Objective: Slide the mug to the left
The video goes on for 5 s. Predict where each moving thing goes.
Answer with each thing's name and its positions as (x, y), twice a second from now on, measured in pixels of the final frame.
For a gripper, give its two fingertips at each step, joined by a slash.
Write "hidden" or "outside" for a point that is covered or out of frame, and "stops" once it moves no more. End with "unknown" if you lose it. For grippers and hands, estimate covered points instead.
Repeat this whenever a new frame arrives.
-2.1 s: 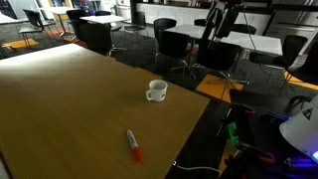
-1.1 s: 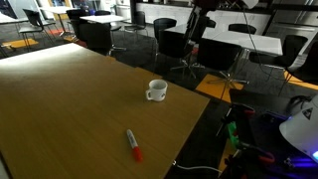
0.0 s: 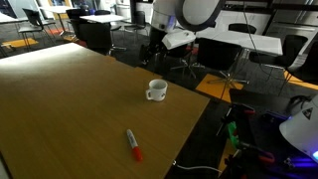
white mug: (157, 91) (157, 91) (157, 91) (157, 91) (157, 91) (157, 91) (157, 91) (153, 91) (150, 91) (146, 91) (144, 92)
gripper: (159, 61)/(145, 67) (156, 74)/(141, 79) (158, 74)/(143, 79) (160, 79)/(145, 84) (156, 82)/(141, 85) (155, 84)/(140, 86) (152, 87)/(140, 88) (148, 88)/(144, 89) (145, 89)/(143, 89) (139, 89)/(136, 89) (135, 87)/(133, 88)

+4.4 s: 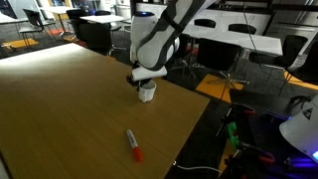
white mug: (147, 91) (144, 92) (144, 91) (144, 91) (144, 91) (142, 92) (134, 95) (123, 100) (111, 108) (104, 114) (96, 119)
gripper: (140, 89)/(138, 89) (135, 87)/(133, 88) (136, 87)/(134, 88) (141, 86)/(132, 89) (138, 90)/(136, 91) (134, 91)/(133, 92) (127, 95)/(125, 96) (116, 101)/(115, 102) (103, 110)/(102, 112) (89, 121)/(88, 123) (92, 124)/(84, 134)

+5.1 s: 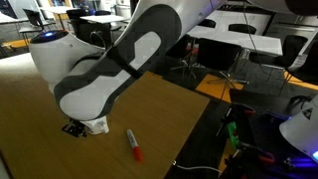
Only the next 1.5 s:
gripper: (93, 124)/(84, 135) (94, 118)/(83, 131) (93, 113)/(80, 126) (104, 96)/(86, 115)

